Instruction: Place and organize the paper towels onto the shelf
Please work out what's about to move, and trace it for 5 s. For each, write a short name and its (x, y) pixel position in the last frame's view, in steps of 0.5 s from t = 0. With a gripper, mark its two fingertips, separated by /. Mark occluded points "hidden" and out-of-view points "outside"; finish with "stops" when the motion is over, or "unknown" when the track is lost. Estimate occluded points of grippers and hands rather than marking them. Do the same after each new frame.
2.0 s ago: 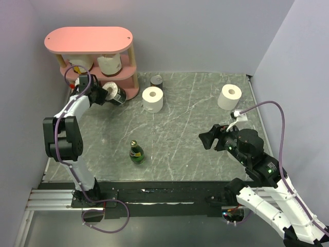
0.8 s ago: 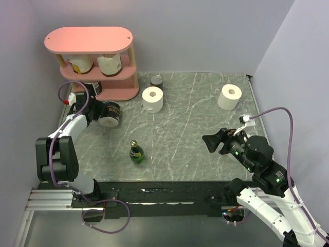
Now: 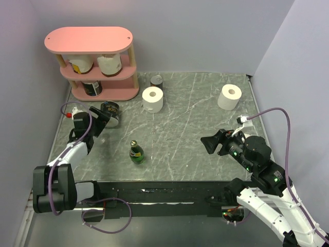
black-wrapped paper roll: (109, 114) (109, 114) (108, 109) (109, 102) (109, 101) (108, 101) (108, 101) (108, 101) (110, 95) (111, 93) (112, 93)
robot's left gripper: (103, 126)/(110, 114) (108, 122)/(115, 111) (108, 110)/(115, 99) (105, 98)/(113, 88) (98, 103)/(105, 91) (102, 114)/(107, 103) (102, 111)/(108, 100) (103, 108)/(106, 102) (103, 101)/(106, 96) (105, 99)/(107, 94) (104, 98)/(108, 90)
robot's right gripper: (201, 138)/(215, 136) (201, 138)/(214, 136) (200, 138)/(213, 136) (198, 137)/(212, 136) (198, 137)/(211, 135) (198, 137)/(211, 135) (197, 136)/(211, 135) (196, 135)/(210, 134) (195, 134)/(209, 133) stops

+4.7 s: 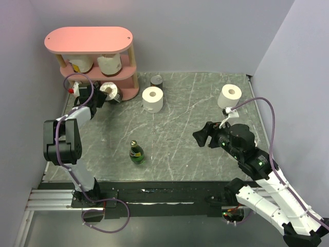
robot's left gripper: (105, 98)/(107, 94) (103, 94)/(107, 84) (101, 95)/(104, 89) (108, 104)/(109, 101) (110, 96)/(111, 93) (113, 93)/(114, 90) (114, 93)/(115, 89) (108, 100)/(111, 91) (102, 106)/(113, 95) (97, 113)/(111, 104) (98, 113)/(112, 104)
robot's right gripper: (193, 133)/(207, 131) (193, 133)/(207, 131) (193, 133)/(207, 131) (194, 133)/(207, 131) (193, 133)/(207, 131) (191, 131)/(205, 129) (192, 131)/(206, 129) (195, 127)/(210, 126) (223, 125)/(239, 130) (231, 133)/(245, 139) (233, 132)/(246, 139)

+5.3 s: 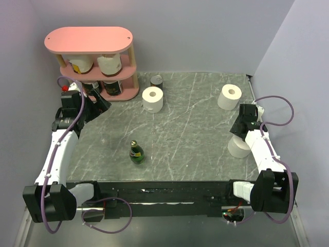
white paper towel roll: (241, 145) (241, 145) (240, 144) (239, 142) (206, 131) (187, 126) (181, 127) (174, 127) (171, 127) stops
robot's left gripper: (96, 113)/(110, 104) (96, 114)/(110, 105) (96, 113)/(110, 105) (96, 113)/(109, 104) (94, 113)/(108, 104) (91, 113)/(105, 104) (103, 113)/(118, 106) (141, 111)/(157, 109) (154, 117)/(169, 116) (157, 119)/(170, 119) (160, 123)/(170, 123)
robot's right gripper: (236, 132)/(244, 136) (232, 130)/(244, 136) (232, 131)/(245, 138) (233, 131)/(241, 135) (204, 126)/(212, 127) (163, 122)/(171, 120) (165, 120)/(178, 117) (186, 133)/(204, 130) (195, 137)/(212, 133) stops

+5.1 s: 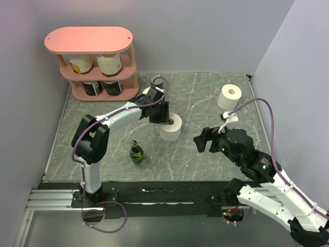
white paper towel roll: (171, 127) (164, 116) (108, 59) (73, 50) (63, 39) (61, 36) (59, 34) (57, 32) (62, 29) stops
robot's left gripper: (161, 123)/(169, 123) (153, 112)/(161, 111) (97, 61)/(105, 56) (59, 57)/(65, 50) (51, 46)/(56, 39) (49, 43)/(54, 36) (46, 40)/(51, 33) (46, 39)/(51, 32) (43, 34)/(49, 25) (44, 39)/(52, 28) (95, 71)/(111, 64)
robot's right gripper: (194, 138)/(211, 134) (195, 138)/(212, 134) (195, 135)/(212, 132) (196, 137)/(213, 133) (196, 136)/(214, 132) (195, 134)/(212, 131) (194, 134)/(212, 131) (193, 134)/(210, 131) (191, 134)/(208, 131) (189, 132)/(207, 129) (189, 119)/(208, 117)

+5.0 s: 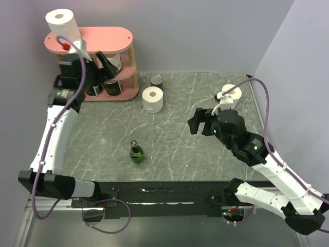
white paper towel roll: (153, 100) (153, 100) (153, 100) (153, 100) (153, 100) (152, 100) (148, 81) (132, 59) (116, 49) (100, 40) (90, 34)
robot's left gripper: (101, 76)/(117, 69) (131, 89)/(146, 86) (141, 94)/(155, 92) (141, 93)/(154, 91) (141, 96)/(153, 95) (143, 97)/(151, 96) (137, 83)/(146, 81) (117, 57)/(127, 55) (74, 42)/(83, 36) (73, 35)/(81, 29) (75, 37)/(83, 31)
robot's right gripper: (189, 121)/(208, 119) (194, 129)/(212, 126) (197, 130)/(214, 128) (197, 130)/(215, 128) (197, 130)/(215, 128) (197, 130)/(215, 128) (197, 130)/(215, 128) (199, 131)/(216, 129) stops

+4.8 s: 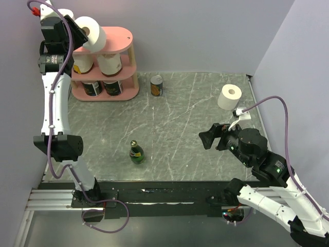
white paper towel roll: (90, 34) (89, 32) (89, 28) (91, 26) stops
robot's left gripper: (75, 36)/(83, 31) (73, 34)/(81, 29) (69, 30)/(80, 22) (70, 36)/(81, 28) (103, 79)/(120, 75) (118, 113)/(133, 112) (112, 111)/(128, 109) (109, 110)/(126, 108) stops
robot's right gripper: (200, 133)/(217, 131) (199, 132)/(217, 129) (198, 131)/(216, 128) (198, 130)/(216, 128) (200, 102)/(219, 105) (215, 87)/(231, 89) (221, 88)/(236, 89) (220, 88)/(232, 89) (220, 91)/(231, 92) (222, 91)/(231, 92) (220, 91)/(227, 91)

